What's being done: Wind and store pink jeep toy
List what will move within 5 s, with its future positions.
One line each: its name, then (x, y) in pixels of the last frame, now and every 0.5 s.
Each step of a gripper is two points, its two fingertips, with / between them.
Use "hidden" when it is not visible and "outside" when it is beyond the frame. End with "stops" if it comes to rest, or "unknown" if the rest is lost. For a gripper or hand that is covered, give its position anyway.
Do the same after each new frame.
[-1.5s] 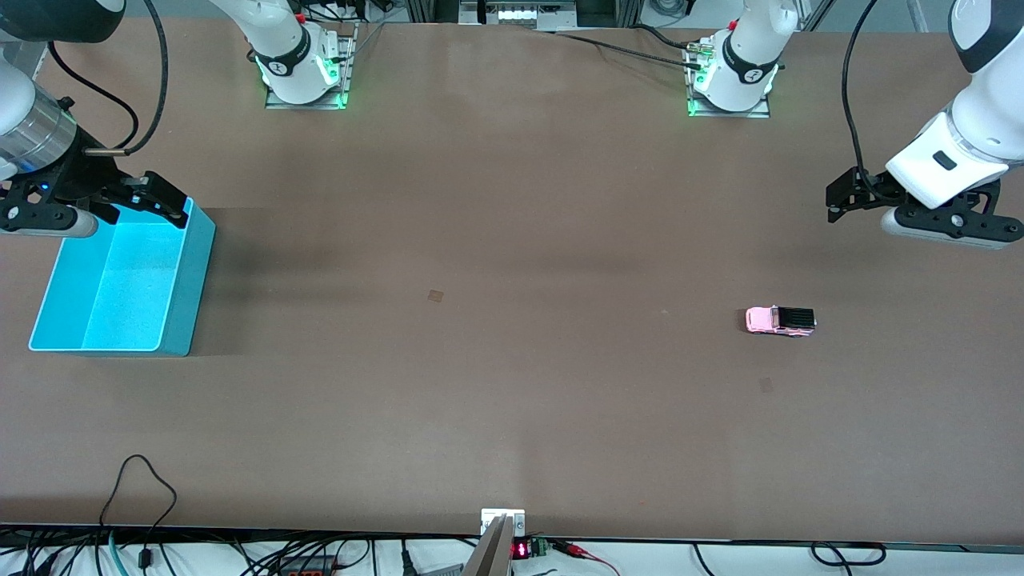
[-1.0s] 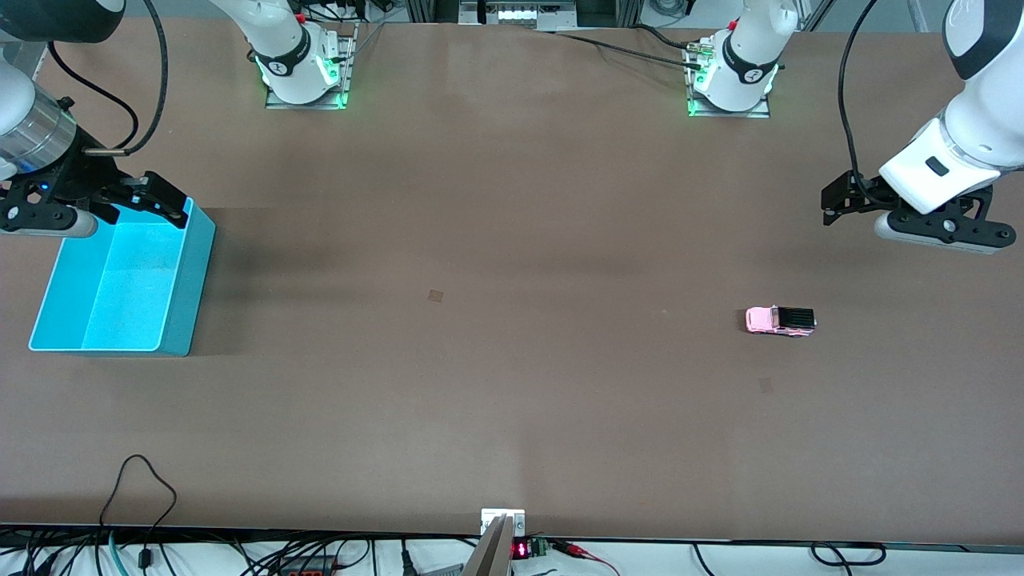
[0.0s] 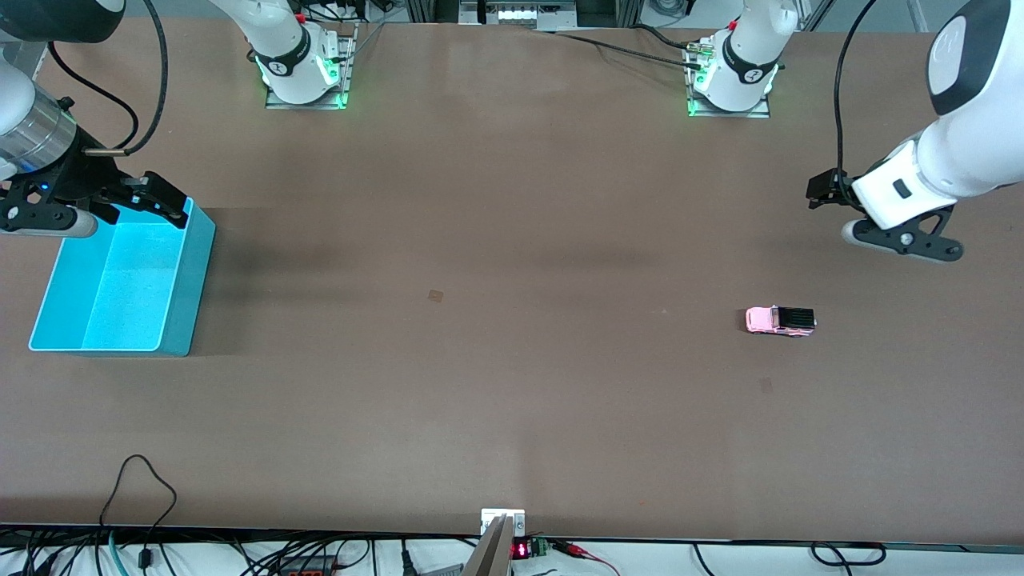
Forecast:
pink toy jeep: (781, 320) (781, 320) (781, 320) (781, 320) (781, 320) (781, 320) (781, 320) (820, 320) (862, 320) (861, 320) (844, 319)
robot's left gripper: (814, 203)/(873, 216) (821, 208)/(866, 243) (828, 266)/(848, 312) (805, 299)/(813, 343) (790, 298)/(797, 339) (784, 309)/(787, 331) (783, 309)/(786, 330) (826, 309)/(829, 330) (870, 310)/(874, 332) (861, 305)/(864, 336) (863, 296)/(866, 339)

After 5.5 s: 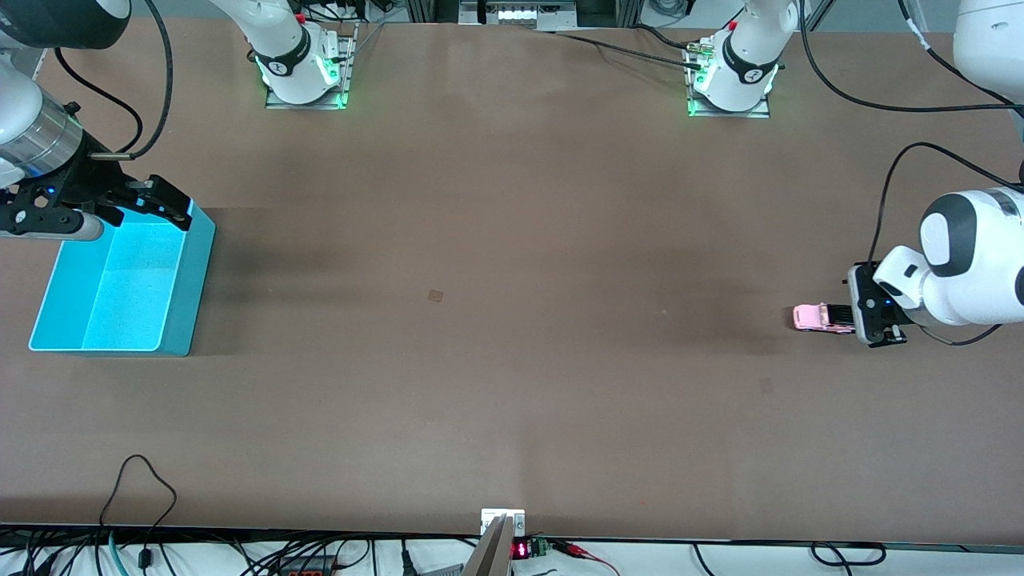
pink toy jeep: (827, 318) (774, 314) (716, 309) (653, 304) (595, 298) (543, 293) (499, 288) (478, 286) stops
robot's left gripper: (847, 283)/(855, 328) (818, 258)/(841, 302) (813, 241)/(857, 275) (796, 235)/(858, 246) (823, 231)/(885, 236) (818, 218)/(880, 223) stops
robot's right gripper: (123, 221)/(185, 225) (123, 221)/(185, 225) (123, 221)/(185, 225) (123, 221)/(185, 225) (123, 221)/(185, 225) (121, 221)/(183, 225) (119, 222)/(181, 226) (165, 231)/(224, 223) (255, 248)/(302, 216) (365, 273)/(397, 232) (440, 299)/(461, 259)

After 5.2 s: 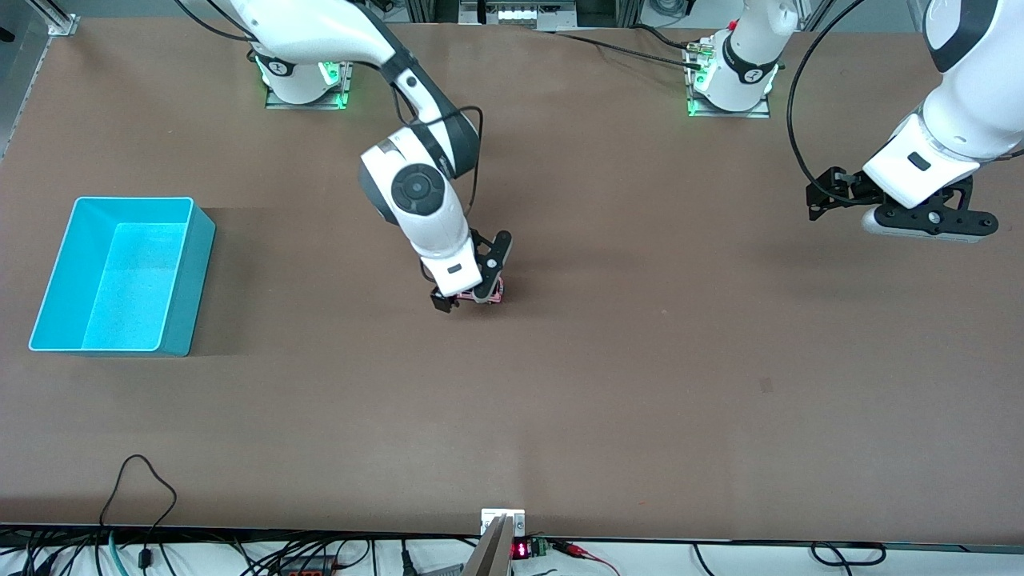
pink toy jeep: (472, 286) (472, 286) (472, 286) hidden hidden hidden hidden hidden (127, 271) (137, 267) (146, 264)
robot's right gripper: (453, 302)/(471, 263) (464, 306)/(477, 267) (466, 310)/(479, 273) (474, 298)/(482, 278) (442, 275)/(455, 256) (334, 293)/(358, 281) (216, 298)/(244, 295) (132, 286)/(159, 286) (103, 275)/(129, 274) (125, 268)/(150, 268) (132, 267)/(156, 267)

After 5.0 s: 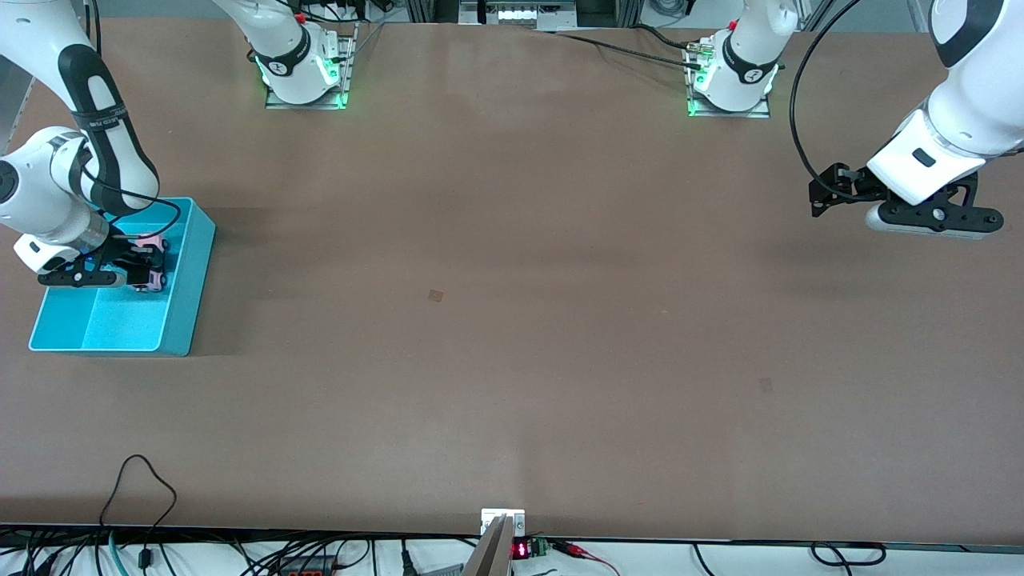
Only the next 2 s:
robot's right gripper: (131, 267)/(156, 267) (116, 279)/(162, 276) (90, 289)/(143, 280) (122, 274)/(178, 274) (124, 237)/(183, 241)

